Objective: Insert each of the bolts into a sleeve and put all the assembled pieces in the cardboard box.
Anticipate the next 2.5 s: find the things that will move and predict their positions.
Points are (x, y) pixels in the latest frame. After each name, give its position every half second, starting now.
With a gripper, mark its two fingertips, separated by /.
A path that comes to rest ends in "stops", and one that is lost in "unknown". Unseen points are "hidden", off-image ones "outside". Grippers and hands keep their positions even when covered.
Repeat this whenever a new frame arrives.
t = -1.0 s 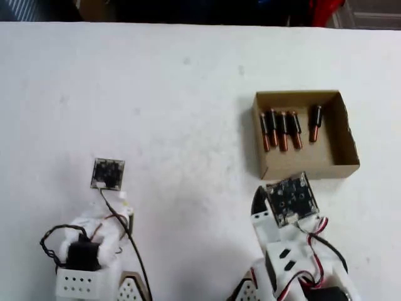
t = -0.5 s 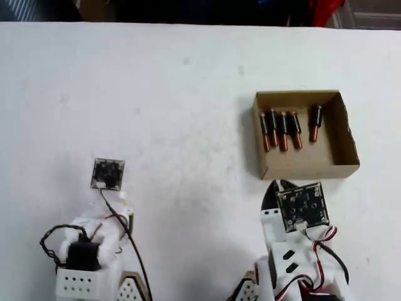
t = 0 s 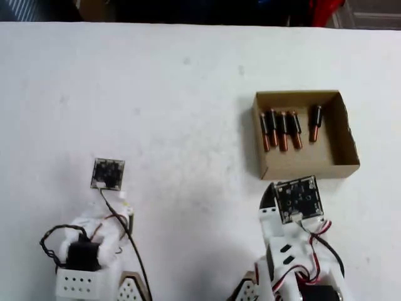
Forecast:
right gripper: (271, 183)/(278, 182) (264, 195)/(270, 194) (260, 202)/(265, 202) (258, 204)/(264, 204) (260, 204)/(265, 204) (262, 204)/(267, 204)

